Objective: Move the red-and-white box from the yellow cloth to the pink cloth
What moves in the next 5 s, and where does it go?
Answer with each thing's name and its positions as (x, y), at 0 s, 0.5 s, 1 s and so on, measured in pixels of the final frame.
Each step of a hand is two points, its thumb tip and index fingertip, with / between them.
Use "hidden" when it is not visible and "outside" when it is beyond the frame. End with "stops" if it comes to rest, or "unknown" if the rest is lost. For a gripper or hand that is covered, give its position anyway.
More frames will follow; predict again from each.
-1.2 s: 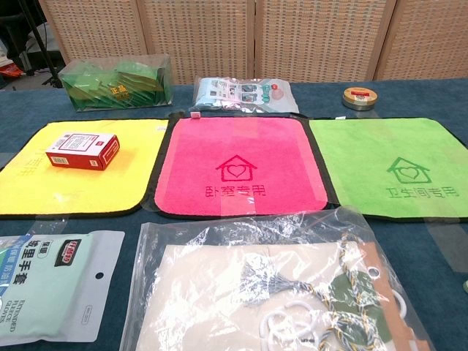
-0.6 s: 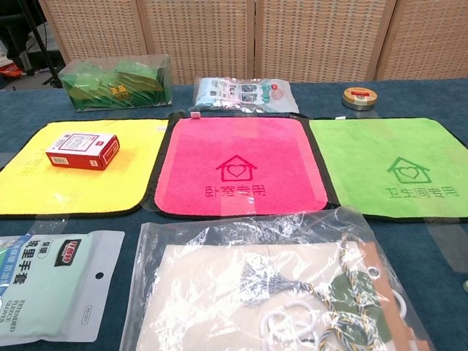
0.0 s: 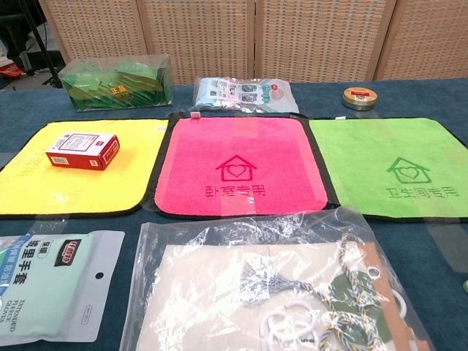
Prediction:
red-and-white box: (83, 151) (83, 151) (83, 151) (83, 151) (83, 151) (83, 151) (102, 156) (145, 166) (181, 171) (203, 173) (205, 173)
black five-fingered robot hand: outside outside outside outside (15, 110)/(14, 124) (48, 123)/(48, 136) (62, 132)/(83, 131) (107, 138)/(129, 136) (146, 139)/(166, 136) (165, 125)/(181, 118) (138, 96)/(154, 74)

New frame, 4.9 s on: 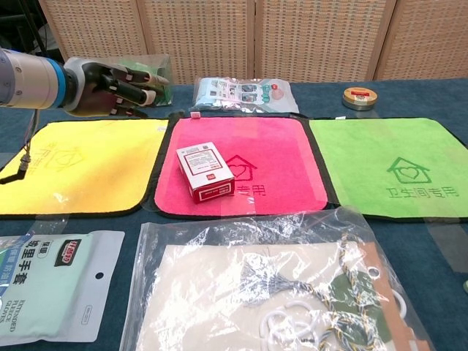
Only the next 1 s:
black five-fingered robot hand: (154, 97)/(168, 82) (75, 88)/(99, 40) outside

